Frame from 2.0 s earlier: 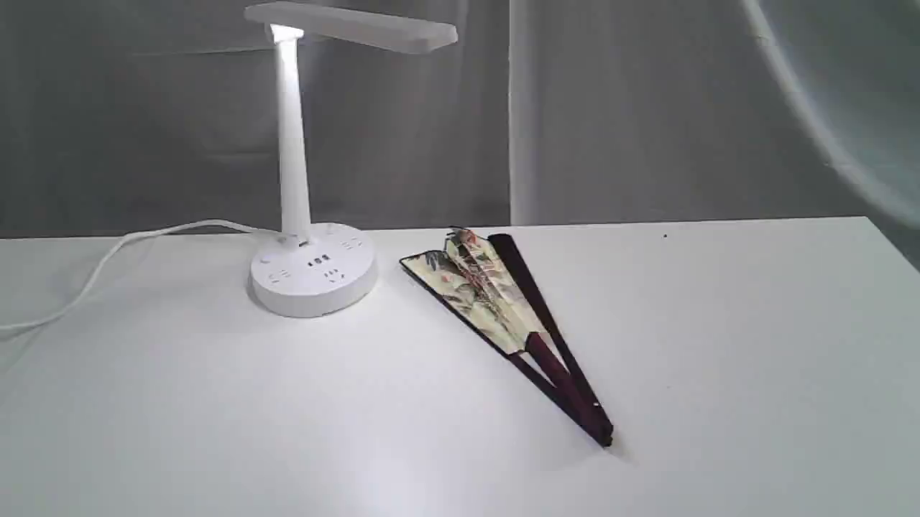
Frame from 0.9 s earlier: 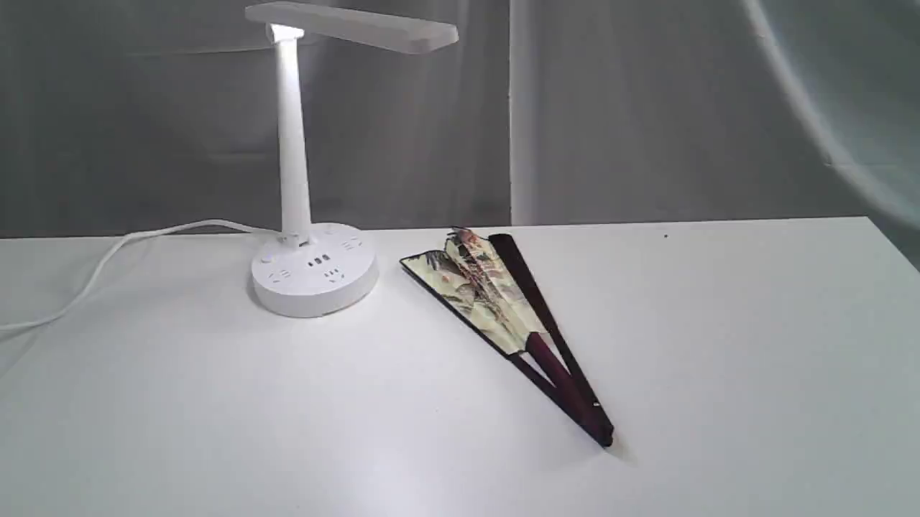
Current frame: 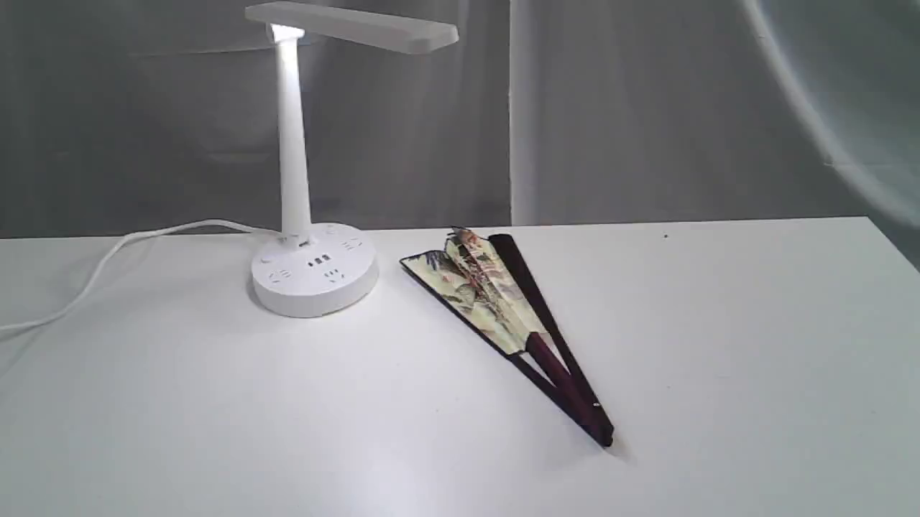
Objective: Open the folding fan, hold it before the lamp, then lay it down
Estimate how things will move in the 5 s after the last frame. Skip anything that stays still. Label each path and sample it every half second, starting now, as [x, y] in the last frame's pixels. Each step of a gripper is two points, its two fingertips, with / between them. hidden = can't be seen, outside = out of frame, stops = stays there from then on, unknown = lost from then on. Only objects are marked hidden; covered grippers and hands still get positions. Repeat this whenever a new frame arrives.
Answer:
robot's left gripper: outside outside outside outside [16, 388]/[16, 388] [107, 416]/[108, 416] [157, 445]/[157, 445] [177, 469]/[177, 469] [184, 483]/[184, 482] [188, 483]/[188, 483] [192, 484]/[192, 484]
robot's right gripper: outside outside outside outside [879, 361]/[894, 363] [767, 363]/[818, 372] [682, 303]/[723, 320] [611, 280]/[641, 300] [570, 300]/[592, 324] [522, 318]/[548, 338] [516, 325]/[540, 347]

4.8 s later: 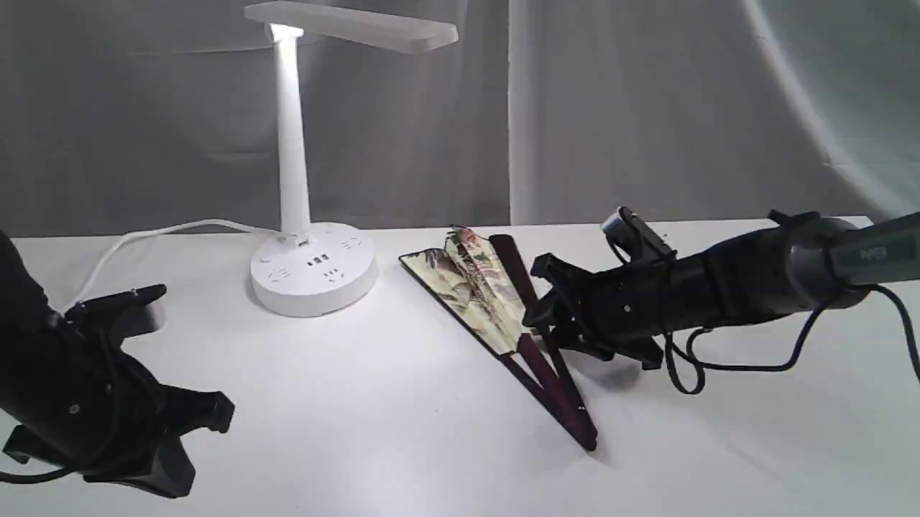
painted folding fan: [502, 320] [504, 311] [507, 302] [508, 296] [510, 290] [521, 286] [538, 284] stops
robot's left gripper: [192, 483]/[192, 483] [192, 484]/[192, 484] [226, 464]/[239, 461] [254, 412]/[281, 406] [223, 411]/[223, 411] [303, 350]/[304, 350] [346, 319]/[346, 320] [338, 256]/[350, 254] [371, 317]/[382, 294] [415, 301]/[407, 245] [452, 287]/[436, 234]
robot's right gripper: [524, 325]/[549, 345] [521, 333]/[529, 340] [524, 325]/[528, 330] [516, 291]/[519, 296] [517, 294]/[519, 299] [566, 291]/[568, 296] [575, 287]/[577, 292] [575, 287]/[577, 292] [575, 287]/[577, 292] [575, 287]/[577, 292] [560, 299]/[562, 303]

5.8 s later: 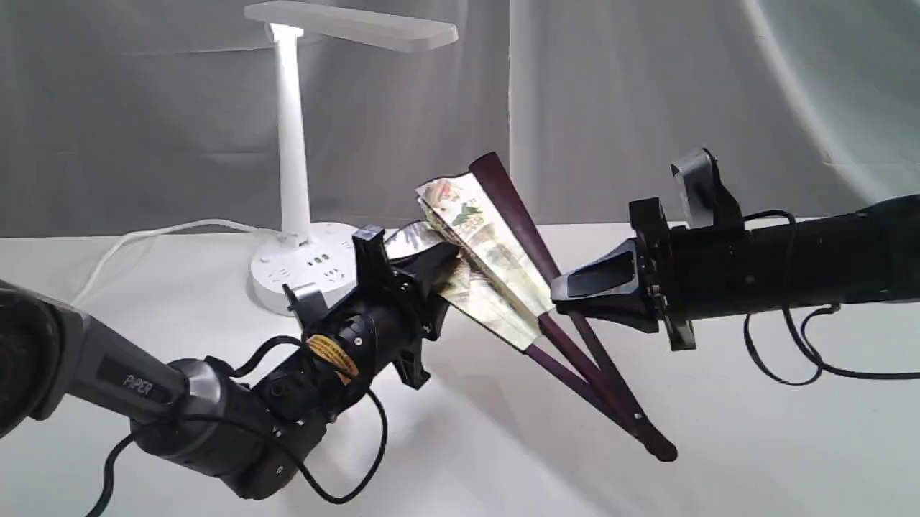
painted folding fan: [523, 289] [534, 304] [545, 318] [554, 333] [560, 345] [561, 351] [560, 346] [562, 335] [578, 307] [556, 291] [511, 282]
robot's left gripper: [461, 275]/[453, 248] [460, 264]/[459, 262] [476, 275]/[475, 274] [493, 288]/[492, 287] [501, 294]/[500, 293] [506, 300]/[506, 298] [510, 304]/[510, 302] [506, 267]/[505, 265] [505, 252]/[505, 251] [454, 262]/[454, 260] [342, 280]/[342, 279]
robot's right gripper: [552, 296]/[555, 301] [551, 291]/[553, 296] [544, 272]/[561, 312] [548, 240]/[562, 286] [547, 249]/[556, 296] [548, 252]/[555, 293] [551, 272]/[552, 277] [552, 269]/[553, 275] [598, 250]/[598, 256] [655, 237]/[655, 242] [664, 235]/[664, 240]

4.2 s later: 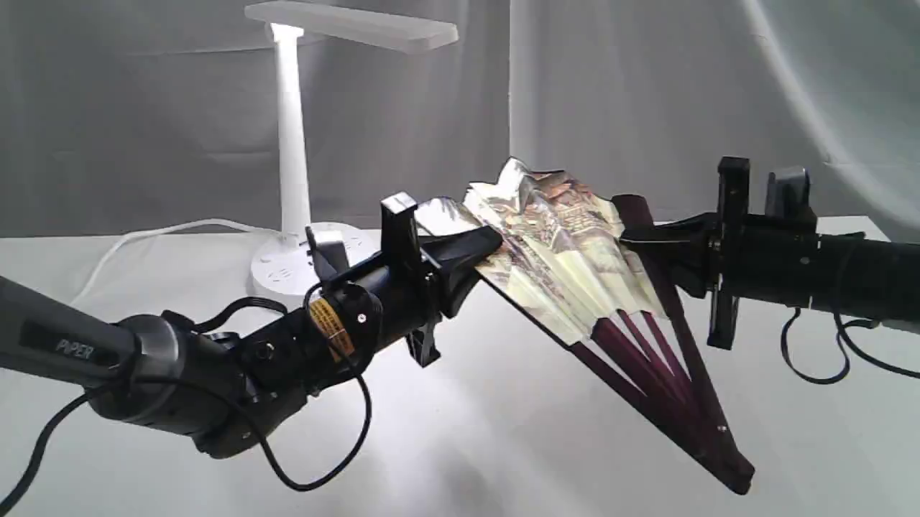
painted folding fan: [584, 296] [538, 287] [501, 276] [494, 263] [485, 260] [477, 255] [463, 228] [430, 188] [359, 172] [333, 178] [331, 182]
robot's left gripper: [503, 242]/[502, 241] [409, 264]/[409, 262] [308, 289]/[307, 287] [291, 309]/[290, 307] [280, 323]/[280, 321] [278, 327]/[278, 325] [247, 284]/[246, 281] [170, 272]/[169, 269] [43, 263]/[41, 260] outside outside
robot's right gripper: [620, 243]/[620, 249] [658, 236]/[658, 242] [684, 232]/[683, 238] [699, 226]/[699, 231] [744, 224]/[743, 229] [754, 225]/[753, 231] [762, 185]/[761, 191] [743, 146]/[742, 153] [673, 128]/[672, 135] [651, 133]/[650, 140] [647, 139]/[646, 146]

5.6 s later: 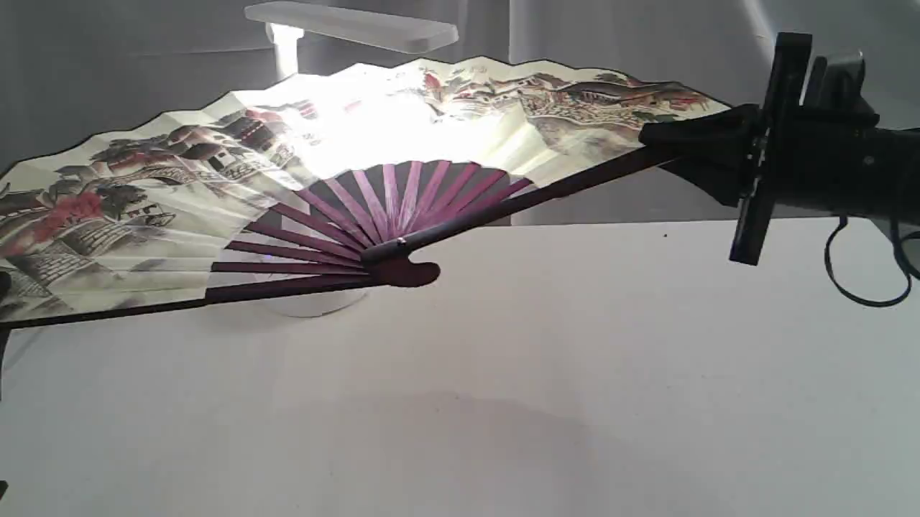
painted folding fan: [329, 188] [329, 188] [331, 196] [332, 198] [333, 201] [342, 225] [365, 272] [413, 300] [469, 310] [488, 327] [517, 336]
robot's left gripper: outside outside outside outside outside [5, 321]/[4, 319] [74, 370]/[73, 367] [130, 380]/[130, 378] [216, 381]/[216, 379] [234, 411]/[234, 406] [242, 426]/[242, 388]
robot's right gripper: [647, 139]/[646, 146] [647, 139]/[646, 146] [646, 142]/[645, 149] [646, 142]/[645, 149] [646, 142]/[645, 149] [644, 156]/[644, 163] [652, 207]/[653, 213] [677, 243]/[678, 249] [724, 257]/[725, 264] [730, 274]/[733, 281] [749, 281]/[752, 286]

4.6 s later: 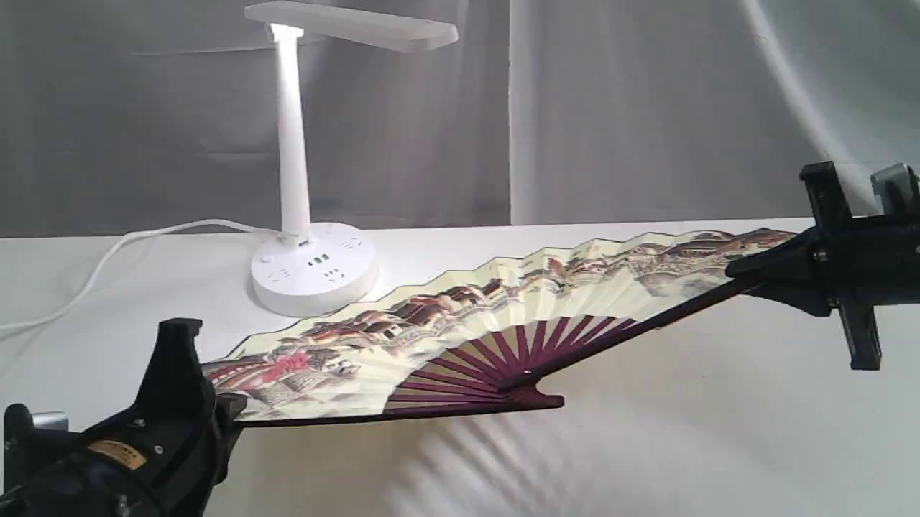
painted folding fan: [490, 330] [523, 337] [530, 349] [509, 381] [505, 388] stops
robot's left gripper: [236, 420]/[237, 410] [241, 433]/[243, 381] [232, 438]/[249, 367] [236, 436]/[256, 366] [216, 408]/[245, 347] [182, 391]/[221, 351] [101, 361]/[101, 361] [10, 373]/[10, 372] outside outside outside
robot's right gripper: [730, 274]/[733, 281] [750, 282]/[752, 287] [757, 304]/[760, 309] [732, 363]/[764, 397] [753, 361]/[810, 405] [804, 382]/[862, 411] [781, 375]/[834, 394] [821, 390]/[836, 391] [865, 354]/[880, 354] [908, 369]/[908, 369] outside

